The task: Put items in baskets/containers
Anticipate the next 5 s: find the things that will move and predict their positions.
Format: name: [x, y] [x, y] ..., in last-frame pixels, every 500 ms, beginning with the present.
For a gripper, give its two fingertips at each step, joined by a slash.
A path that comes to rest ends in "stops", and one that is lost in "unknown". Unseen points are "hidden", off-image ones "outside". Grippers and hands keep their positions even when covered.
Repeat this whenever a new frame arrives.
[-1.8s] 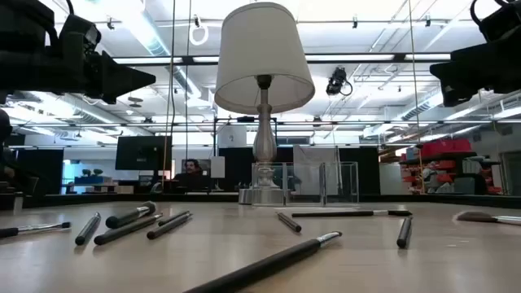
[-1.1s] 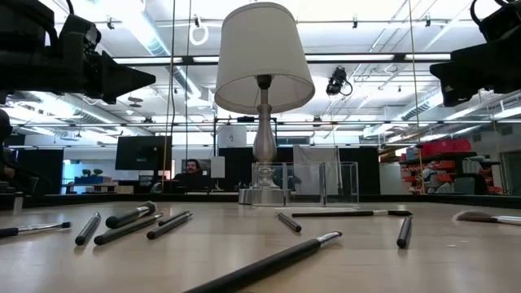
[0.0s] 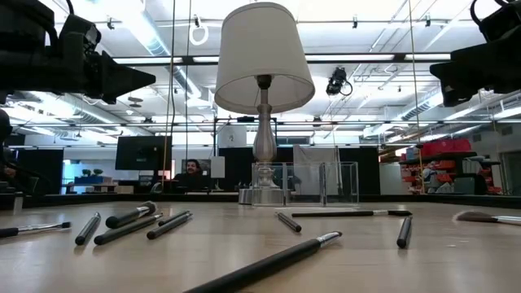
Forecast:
robot's left gripper: [155, 79]/[155, 79] [155, 79]/[155, 79] [155, 79]/[155, 79] [155, 79]/[155, 79] [155, 79]/[155, 79] [155, 79]/[155, 79] [155, 78]/[155, 78] [155, 73]/[155, 72] [155, 73]/[155, 73] [156, 66]/[155, 65] [156, 47]/[153, 43]

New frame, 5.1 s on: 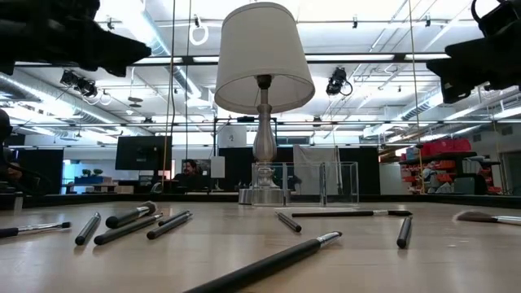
robot's left gripper: [151, 52]/[146, 48] [149, 51]/[142, 47] [132, 55]/[121, 50] [149, 64]/[139, 60] [164, 64]/[155, 61] [91, 78]/[67, 74] [47, 113]/[15, 107] [64, 160]/[30, 153] [27, 228]/outside [59, 232]/[23, 230] [41, 148]/[3, 138]
robot's right gripper: [445, 53]/[427, 65] [445, 42]/[427, 56] [446, 27]/[427, 41] [433, 22]/[419, 37] [413, 27]/[402, 43] [402, 17]/[391, 34] [402, 13]/[391, 31] [403, 4]/[392, 22] [403, 5]/[392, 23] [401, 9]/[390, 28] [401, 9]/[390, 28]

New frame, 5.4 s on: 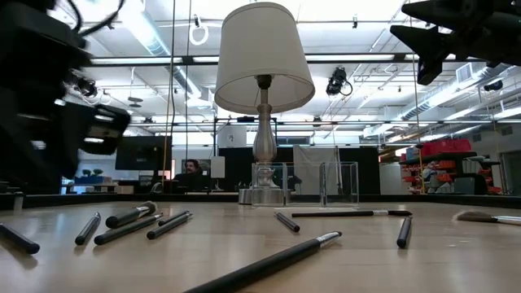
black makeup brush with small flat tip: [7, 232] [7, 232] [7, 232] [7, 232] [7, 232] [28, 233] [41, 234] [46, 234] [64, 233] [88, 231] [113, 229]
black makeup brush with tapered tip: [89, 228] [89, 228] [89, 228] [89, 228] [89, 228] [99, 226] [107, 225] stops
slim black makeup brush: [129, 229] [129, 229] [129, 229] [129, 229] [129, 229] [146, 227] [155, 225] [153, 225] [157, 225] [162, 226] [166, 226]
slim black makeup brush: [169, 225] [169, 225] [169, 225] [169, 225] [169, 225] [196, 225] [230, 224] [268, 223] [289, 222] [298, 221] [307, 221]
robot's left gripper: [70, 173]/[37, 173] [37, 147]/[8, 145] [44, 147]/[16, 143] [41, 201]/outside [44, 238]/outside [12, 263]/[1, 265] [12, 258]/[4, 259] [32, 253]/[23, 254] [46, 241]/[36, 243] [66, 231]/[58, 232] [96, 221]/[87, 222]
robot's right gripper: [401, 8]/[390, 27] [401, 9]/[390, 29] [401, 9]/[390, 29] [387, 4]/[377, 24] outside outside/[210, 18] [88, 120]/[108, 134] [68, 167]/[96, 175] [58, 171]/[88, 183] [65, 191]/[96, 196] [126, 233]/[148, 228]

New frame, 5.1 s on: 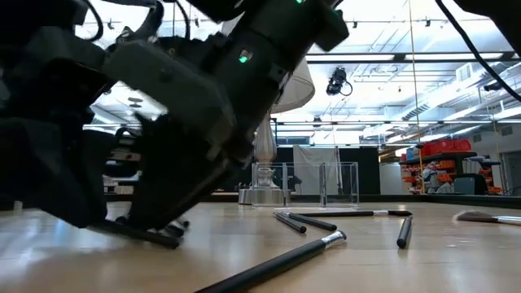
black makeup brush with small flat tip: [118, 229] [160, 203] [174, 193] [185, 187] [190, 188] [253, 120] [301, 25] [339, 52] [306, 56] [296, 80] [323, 117]
slim black makeup brush: [167, 226] [185, 223] [189, 222] stops
robot's left gripper: [104, 220]/[95, 221] [134, 191]/[126, 193] [151, 171]/[144, 173] [162, 167]/[156, 169] [173, 163]/[151, 172] [166, 54]/[154, 57] [170, 23]/[163, 21] [213, 32]/[212, 31] [238, 46]/[232, 39] [264, 53]/[262, 48] [263, 59]/[262, 55]
robot's right gripper: [135, 231]/[156, 225] [134, 155]/[154, 160] [160, 190]/[179, 189] [165, 190]/[172, 190] [176, 194]/[177, 194] [247, 131]/[248, 131] [297, 14]/[298, 15] [343, 70]/[344, 70] [306, 76]/[307, 76] [292, 89]/[292, 89] [322, 130]/[323, 130]

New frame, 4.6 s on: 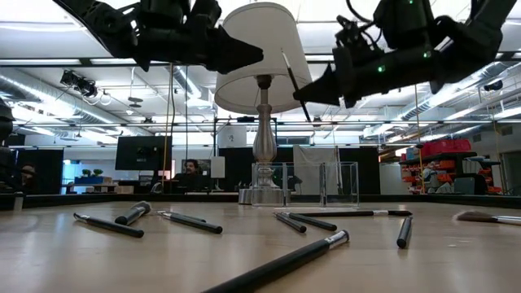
black makeup brush with small flat tip: [296, 86] [330, 125] [328, 145] [330, 164] [332, 178] stops
robot's left gripper: [263, 57]/[262, 52] [263, 59]/[262, 55] [263, 59]/[262, 54] [263, 59]/[262, 55] [254, 65]/[252, 59] [203, 60]/[196, 53] [171, 114]/[163, 111] [116, 164]/[103, 157] [120, 142]/[95, 133] [130, 169]/[97, 162] [110, 221]/[71, 221]
robot's right gripper: [293, 96]/[293, 96] [328, 134]/[328, 135] [324, 152]/[324, 152] [320, 156]/[322, 157] [316, 124]/[320, 126] [320, 123]/[320, 126] [288, 127]/[289, 132] [278, 124]/[279, 128] [273, 110]/[274, 115] [269, 104]/[270, 109] [270, 106]/[271, 111]

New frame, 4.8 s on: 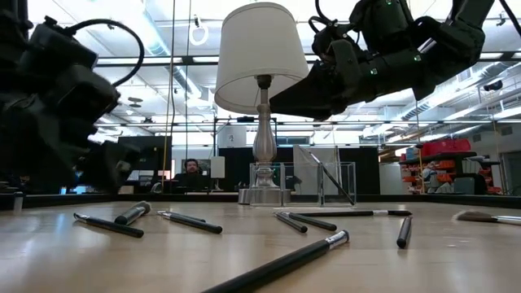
black makeup brush with tapered tip: [108, 225] [123, 223] [133, 221] [138, 214] [163, 190] [176, 171] [173, 173] [176, 175] [180, 178] [235, 145] [286, 105]
thick black powder brush: [133, 214] [141, 213] [149, 213] stops
slim black makeup brush: [190, 222] [202, 220] [223, 216] stops
thin black liner brush: [186, 217] [193, 216] [204, 214] [216, 211] [228, 208] [234, 207] stops
small black makeup brush: [290, 222] [290, 222] [302, 221] stops
robot's left gripper: [115, 194]/[75, 187] [110, 237]/[78, 242] [103, 240]/[99, 241] [113, 226]/[108, 226] [154, 186]/[150, 186] [166, 161]/[163, 162] [162, 164]/[159, 165] [160, 164]/[156, 165] [176, 160]/[165, 164] [184, 86]/[180, 91] [176, 68]/[174, 71]
robot's right gripper: [269, 104]/[270, 109] [270, 105]/[271, 111] [192, 132]/[196, 136] [149, 168]/[158, 173] [156, 179]/[165, 183] [167, 187]/[171, 189] [163, 184]/[168, 185] [160, 179]/[164, 180] [172, 186]/[173, 186] [222, 158]/[223, 158] [281, 94]/[282, 94]

